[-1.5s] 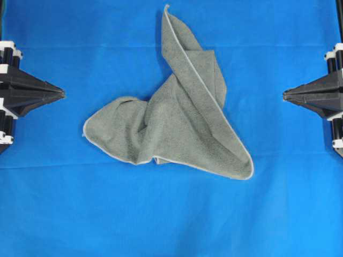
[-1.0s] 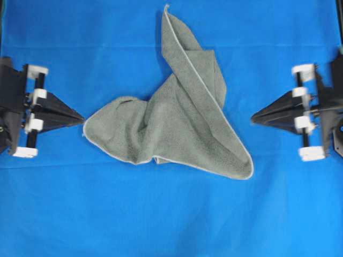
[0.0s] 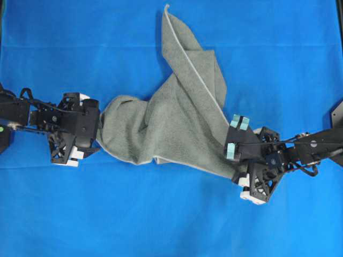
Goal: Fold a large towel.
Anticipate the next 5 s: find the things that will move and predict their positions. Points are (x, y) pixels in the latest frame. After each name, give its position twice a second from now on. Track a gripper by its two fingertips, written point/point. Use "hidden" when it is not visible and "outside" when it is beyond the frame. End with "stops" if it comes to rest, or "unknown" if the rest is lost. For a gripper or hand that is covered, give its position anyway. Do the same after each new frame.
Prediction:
grey towel: (176, 116) (175, 115) (174, 114) (154, 57) (179, 7) (167, 96) (152, 128) (172, 91) (171, 96) (169, 101) (168, 106)
robot's left gripper: (101, 124)/(97, 151) (98, 133)/(98, 137) (89, 107)/(88, 113) outside outside outside (31, 35)/(31, 41) outside (69, 10)/(72, 14) (76, 104)/(77, 109) (78, 132)/(78, 136)
robot's right gripper: (232, 189)/(237, 161) (227, 179)/(229, 169) (231, 158)/(231, 144) outside outside (325, 127)/(322, 104) (317, 43)/(326, 26) outside (287, 11)/(298, 2) (259, 119)/(265, 111) (249, 160)/(254, 151)

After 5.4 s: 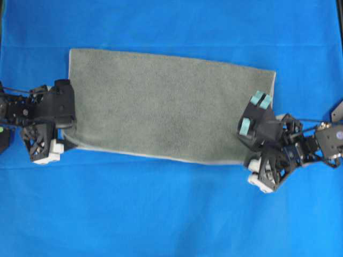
grey towel: (168, 107) (167, 109) (167, 109) (166, 108) (164, 100) (162, 81) (198, 86) (234, 90) (258, 97) (243, 110) (223, 121)
robot's left gripper: (77, 119)/(79, 149) (76, 70)/(80, 103) (87, 42)/(98, 68) (93, 54)/(97, 63) (88, 53)/(90, 58) (66, 53)/(67, 59) (104, 140)/(103, 146) (226, 201)/(226, 208) (311, 217)/(311, 225) (262, 215)/(263, 221) (189, 212)/(190, 217)
robot's right gripper: (241, 173)/(254, 145) (244, 113)/(263, 84) (258, 79)/(279, 55) (255, 77)/(263, 68) (257, 71)/(263, 63) (273, 53)/(280, 44) outside outside outside outside outside

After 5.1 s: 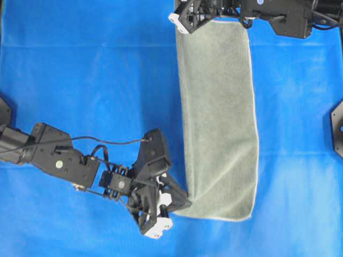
grey towel: (218, 122) (211, 119) (199, 119) (199, 119) (199, 119) (199, 119) (199, 116) (200, 99) (201, 99) (202, 136) (201, 140)
robot's left gripper: (187, 211)/(188, 216) (173, 206)/(178, 237) (157, 197)/(156, 235) (141, 87)/(140, 128) (142, 22)/(154, 53) (149, 10)/(164, 34) (154, 18)/(162, 30) (161, 0)/(163, 4) (152, 22)/(153, 28) (150, 129)/(149, 135) (150, 172)/(149, 177)
robot's right gripper: outside outside (180, 2)/outside (239, 46)/(255, 6) (246, 21)/outside (233, 31)/(251, 8) (230, 30)/(240, 17) (235, 4)/outside (249, 14)/(256, 3) (259, 109)/(262, 98) (252, 159)/(254, 149)

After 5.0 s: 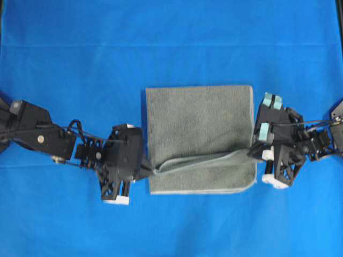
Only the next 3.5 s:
robot's left gripper: (150, 172)/(149, 177) (150, 175)/(145, 200) (142, 175)/(132, 205) (81, 116)/(71, 152) (35, 85)/(31, 117) (33, 81)/(31, 112) stops
robot's right gripper: (252, 159)/(254, 149) (248, 190)/(251, 157) (257, 190)/(257, 151) (311, 120)/(314, 73) (325, 88)/(334, 51) (321, 86)/(331, 51) stops

